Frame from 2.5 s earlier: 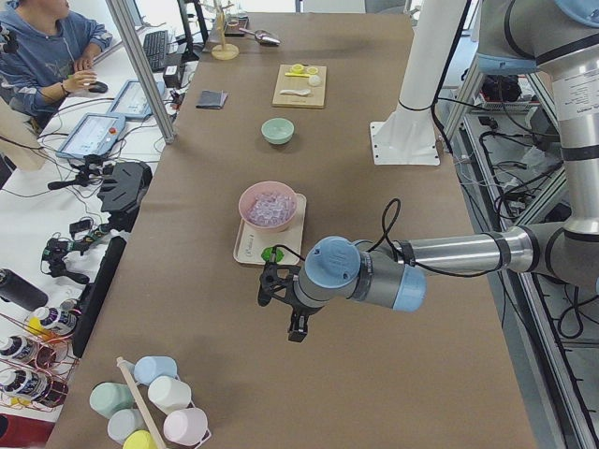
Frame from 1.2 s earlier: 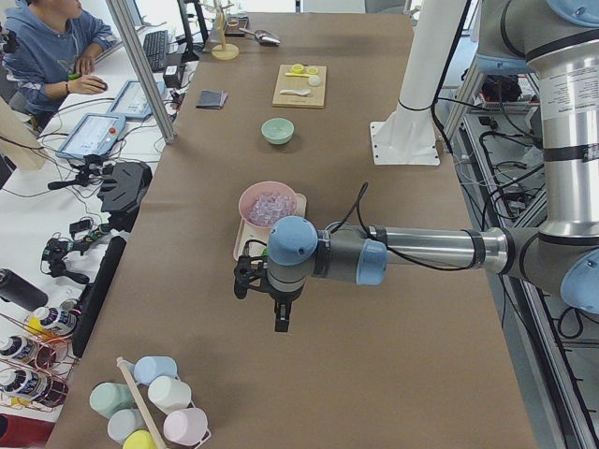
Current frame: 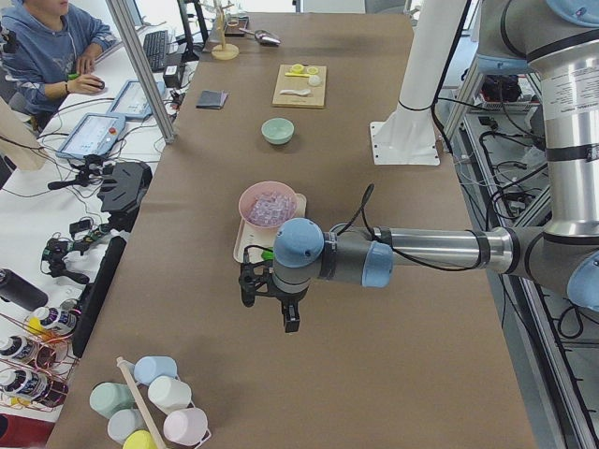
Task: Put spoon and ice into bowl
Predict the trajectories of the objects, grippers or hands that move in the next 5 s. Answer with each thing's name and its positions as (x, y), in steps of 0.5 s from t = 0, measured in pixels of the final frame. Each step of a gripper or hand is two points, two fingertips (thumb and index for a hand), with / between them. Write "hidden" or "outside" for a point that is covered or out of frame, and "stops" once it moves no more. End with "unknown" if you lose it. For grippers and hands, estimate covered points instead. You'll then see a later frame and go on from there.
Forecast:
hand on the right: (77, 66)/(81, 74) (77, 66)/(81, 74) (77, 66)/(81, 73) (82, 62)/(86, 69) (103, 52)/(109, 55) (124, 42)/(133, 41) (140, 34)/(151, 30) (140, 35)/(151, 32) stops
robot's left gripper: (287, 323)/(284, 288) (288, 314)/(285, 279) (287, 302)/(284, 268) (280, 273)/(280, 241) (269, 242)/(271, 213) (266, 214)/(269, 190) (265, 202)/(267, 179) stops
robot's right gripper: (295, 3)/outside (296, 4)/outside (297, 6)/outside (296, 10)/(293, 4) (294, 20)/(293, 15) (291, 40)/(291, 35) (289, 64)/(290, 57) (293, 83)/(293, 75) (292, 91)/(292, 84) (292, 94)/(292, 87) (292, 94)/(292, 90)

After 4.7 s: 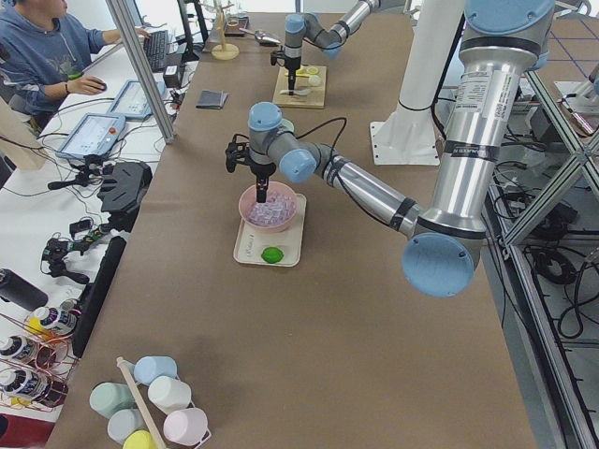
white spoon: (296, 93) (294, 94) (292, 95) (289, 98) (283, 106) (278, 114) (275, 121) (275, 126) stops
robot's left gripper: (261, 202)/(264, 179) (261, 202)/(264, 179) (262, 203)/(264, 180) (262, 205)/(264, 182) (263, 206)/(264, 183) (265, 207)/(267, 185) (275, 208)/(278, 188) (280, 211)/(283, 195) stops
robot's right gripper: (292, 94)/(292, 88) (292, 93)/(292, 90) (289, 93)/(289, 91) (282, 97)/(282, 96) (271, 112)/(272, 110) (268, 117)/(271, 116) (265, 111)/(274, 105) (272, 88)/(279, 82) (274, 82)/(280, 76) (275, 70)/(281, 65) (278, 52)/(282, 47)

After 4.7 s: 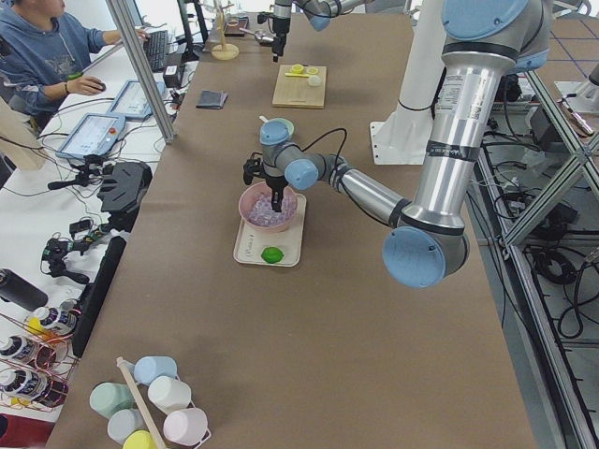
clear ice cube: (278, 211) (278, 211) (278, 210) (279, 209) (280, 207) (278, 178) (275, 146) (275, 135) stops
robot's left gripper: (278, 212)/(280, 199) (279, 212)/(281, 200) (281, 210)/(282, 199) (281, 211)/(282, 201) (282, 208)/(282, 203) (279, 193)/(280, 188) (274, 147)/(275, 141) (275, 125)/(275, 120) (275, 126)/(275, 120) (266, 150)/(270, 134) (243, 194)/(255, 176)
robot's right gripper: (276, 62)/(281, 57) (278, 50)/(282, 45) (278, 49)/(282, 44) (279, 48)/(283, 43) (279, 46)/(283, 41) (278, 40)/(282, 36) (283, 30)/(285, 26) (290, 22)/(291, 17) (293, 20)/(294, 15) (293, 20)/(294, 14) (294, 14)/(294, 8)

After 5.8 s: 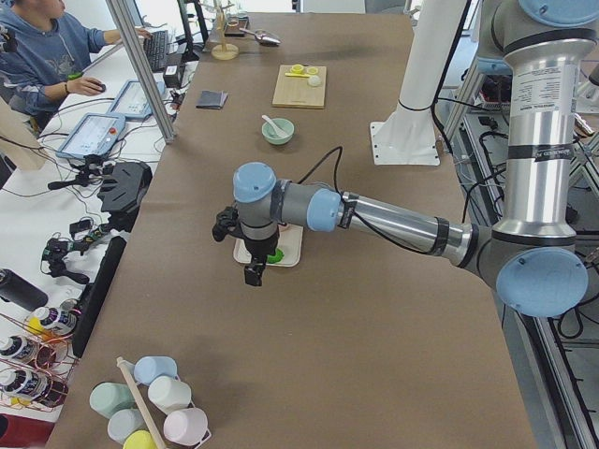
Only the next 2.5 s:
robot's left gripper: (260, 285)/(273, 257) (275, 301)/(284, 269) (279, 304)/(285, 271) (280, 306)/(286, 272) (287, 312)/(291, 278) (286, 320)/(291, 285)

